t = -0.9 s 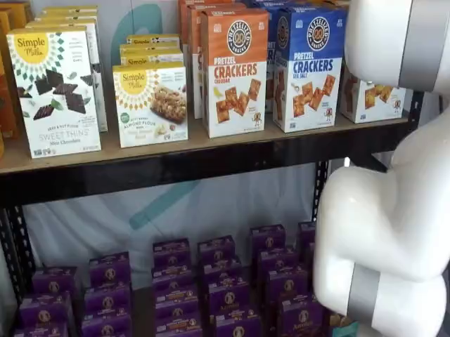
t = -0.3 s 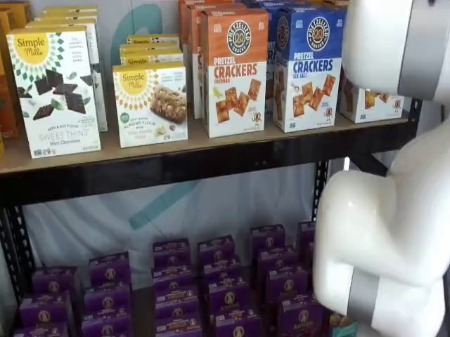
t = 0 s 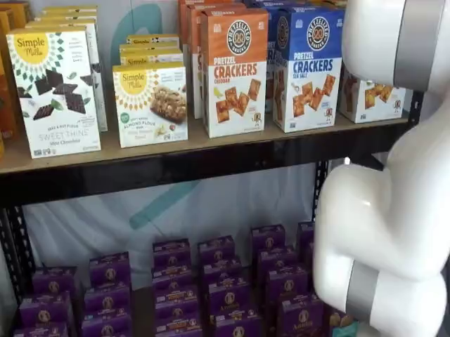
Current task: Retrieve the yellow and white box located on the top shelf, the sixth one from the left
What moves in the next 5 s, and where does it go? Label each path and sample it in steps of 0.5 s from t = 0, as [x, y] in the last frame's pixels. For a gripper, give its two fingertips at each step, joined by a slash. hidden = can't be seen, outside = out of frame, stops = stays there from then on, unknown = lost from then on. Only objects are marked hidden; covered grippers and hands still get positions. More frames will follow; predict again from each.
robot gripper: [368, 56]/[436, 52] [355, 65]/[425, 60] [362, 67]/[432, 62] [362, 58]/[430, 54] [363, 49]/[427, 46] [362, 43]/[424, 40] [361, 40]/[422, 36] [362, 39]/[419, 36] stops

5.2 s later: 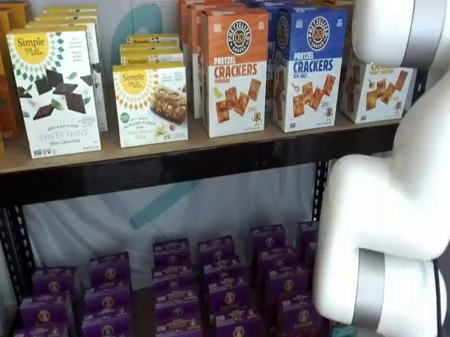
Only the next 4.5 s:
yellow and white pretzel cracker box: [382, 64] [382, 64] [382, 64] [382, 64] [382, 64] [383, 63] [384, 61] [388, 64] [396, 74] [401, 82]
robot gripper: [366, 40]/[416, 36] [366, 40]/[416, 36] [366, 40]/[416, 36] [366, 40]/[416, 36] [366, 40]/[416, 36] [367, 39]/[417, 36] [368, 38]/[418, 34] [372, 41]/[423, 38] [379, 51]/[432, 48] [385, 59]/[440, 55]

